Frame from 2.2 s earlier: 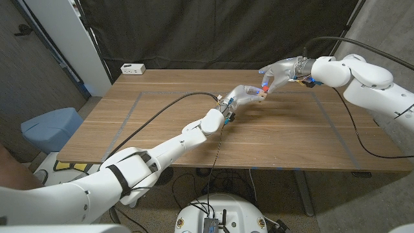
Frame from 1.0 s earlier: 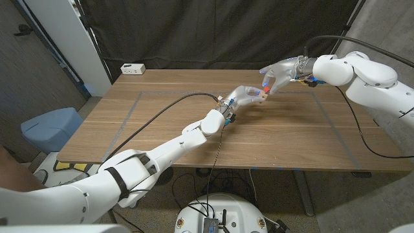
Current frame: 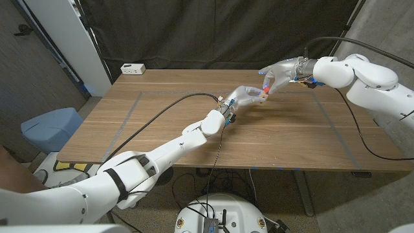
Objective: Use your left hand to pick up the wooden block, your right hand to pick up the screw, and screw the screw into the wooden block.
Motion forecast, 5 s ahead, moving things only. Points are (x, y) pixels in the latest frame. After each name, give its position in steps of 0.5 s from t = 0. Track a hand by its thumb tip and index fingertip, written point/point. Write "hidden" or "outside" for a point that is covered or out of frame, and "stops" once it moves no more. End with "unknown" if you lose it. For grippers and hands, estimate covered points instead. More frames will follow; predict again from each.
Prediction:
right hand: (270, 93)/(265, 87) (270, 93)/(265, 87) (269, 93)/(265, 88) (268, 93)/(266, 88) (268, 94)/(267, 88) (266, 94)/(267, 89) (263, 94)/(268, 91) (261, 92)/(270, 93) (258, 91)/(271, 92) (257, 90)/(271, 89) (259, 86)/(271, 81)

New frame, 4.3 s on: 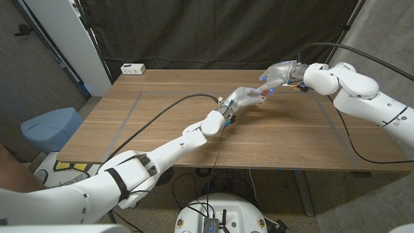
wooden block: (262, 97) (261, 96) (261, 94) (260, 93) (260, 91) (260, 89) (261, 88) (262, 87) stops
red screw: (264, 92) (263, 90) (263, 88) (262, 87) (262, 85) (262, 83) (263, 81) stops
left hand: (263, 100)/(260, 93) (262, 99)/(259, 92) (261, 98)/(259, 91) (260, 96)/(258, 89) (260, 94)/(258, 88) (260, 92)/(258, 86) (261, 91)/(259, 85) (262, 91)/(261, 84) stops
right hand: (257, 91)/(271, 92) (259, 88)/(271, 84) (260, 84)/(271, 76) (262, 81)/(271, 69) (263, 78)/(274, 68) (265, 75)/(276, 68) (267, 73)/(279, 69) (271, 72)/(278, 73) (276, 71)/(275, 77) (280, 71)/(276, 77) (280, 71)/(274, 77)

